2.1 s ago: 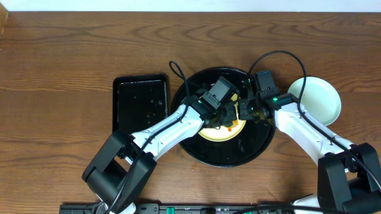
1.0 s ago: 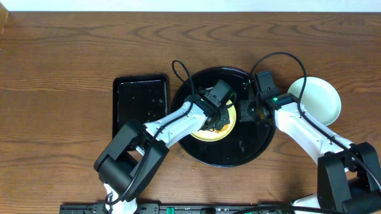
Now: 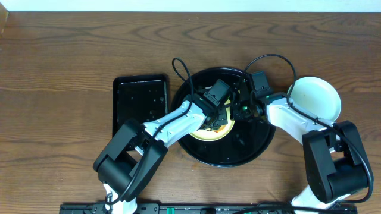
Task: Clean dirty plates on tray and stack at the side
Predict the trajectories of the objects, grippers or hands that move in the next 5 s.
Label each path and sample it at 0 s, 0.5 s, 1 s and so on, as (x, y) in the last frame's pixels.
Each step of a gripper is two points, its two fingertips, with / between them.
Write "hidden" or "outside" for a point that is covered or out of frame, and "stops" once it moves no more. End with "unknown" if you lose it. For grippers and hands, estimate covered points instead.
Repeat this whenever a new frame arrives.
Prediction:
green and orange sponge: (218, 121) (207, 112) (205, 105) (209, 105) (206, 107) (201, 111) (196, 117) (193, 114) (192, 109) (189, 106) (171, 99)
robot's left gripper: (215, 119)/(216, 119) (197, 113)/(198, 113) (207, 100)/(208, 100) (208, 108)/(209, 109) (202, 108)/(204, 109) (188, 112)/(190, 113) (191, 120)/(193, 120) (211, 121)/(213, 122) (195, 110)/(196, 110) (184, 106)/(186, 106) (165, 97)/(167, 97)

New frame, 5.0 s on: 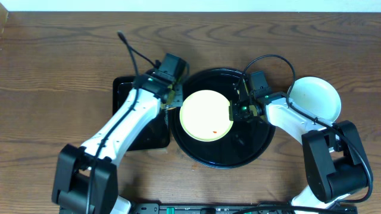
yellow plate: (207, 115) (207, 115) (211, 110) (216, 109) (220, 110) (223, 111) (222, 112) stops
green and orange sponge: (171, 99) (141, 101) (140, 106) (149, 105) (162, 103) (180, 104) (204, 110) (220, 114) (225, 115) (221, 116) (217, 116)
robot's left gripper: (165, 97)/(167, 97) (136, 101)/(137, 101) (135, 108)/(137, 107) (136, 106)/(137, 105) (147, 104)/(148, 104) (191, 102)/(192, 101) (215, 108)/(216, 108) (217, 111)/(218, 110) (227, 115)/(228, 114) (227, 122)/(228, 122) (215, 127)/(216, 127)
robot's right gripper: (231, 113)/(231, 113) (231, 113)/(231, 113) (233, 105)/(233, 105) (253, 94)/(253, 94) (251, 104)/(251, 104) (247, 110)/(247, 110) stops

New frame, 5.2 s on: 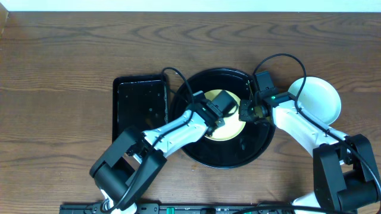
yellow plate: (220, 115) (220, 115) (219, 115) (214, 113) (207, 113) (216, 99) (224, 93) (233, 87) (238, 83) (238, 83) (257, 80)
green and orange sponge: (215, 116) (193, 107) (158, 101) (149, 104) (149, 104) (149, 104) (148, 106) (146, 108) (144, 109) stops
robot's left gripper: (207, 122)/(208, 121) (188, 97)/(190, 96) (149, 101)/(150, 101) (140, 105)/(143, 104) (140, 105)/(143, 104) (141, 104)/(142, 104) (144, 105)/(146, 104) (151, 110)/(152, 110) (133, 111)/(143, 110) (142, 111)/(143, 111) (139, 111)/(156, 109)
robot's right gripper: (246, 113)/(246, 113) (244, 111)/(248, 112) (241, 108)/(246, 108) (237, 106)/(237, 106) (230, 102)/(230, 102) (242, 87)/(242, 87) (256, 76)/(256, 76) (257, 73)/(257, 73) (259, 72)/(259, 72) (260, 73)/(260, 73) (285, 75)/(285, 75)

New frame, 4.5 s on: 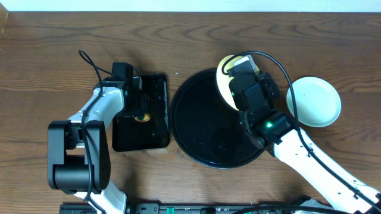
yellow plate: (238, 83) (257, 80) (309, 81) (311, 88) (312, 94) (314, 100) stops
robot's left gripper: (142, 111)/(143, 111) (139, 111)/(156, 109) (137, 111)/(154, 109) (134, 111)/(154, 108) (124, 101)/(146, 97) (115, 112)/(141, 106) (112, 124)/(139, 118) (103, 130)/(132, 125) stops
robot's right gripper: (260, 73)/(260, 73) (285, 75)/(285, 75) (341, 87)/(341, 87) (343, 97)/(352, 102) (292, 87)/(311, 92) (274, 91)/(302, 92) (271, 103)/(299, 104) (272, 112)/(304, 110) (273, 117)/(305, 115) (274, 118)/(306, 116) (282, 113)/(318, 110)

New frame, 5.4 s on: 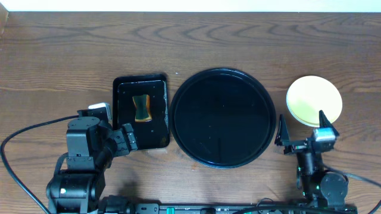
robot's left gripper: (102, 130)/(132, 125) (102, 130)/(132, 125) (102, 130)/(132, 125) (102, 130)/(132, 125) (102, 130)/(132, 126) (105, 120)/(133, 118) stops
robot's right gripper: (282, 115)/(318, 112) (277, 123)/(310, 120) stops

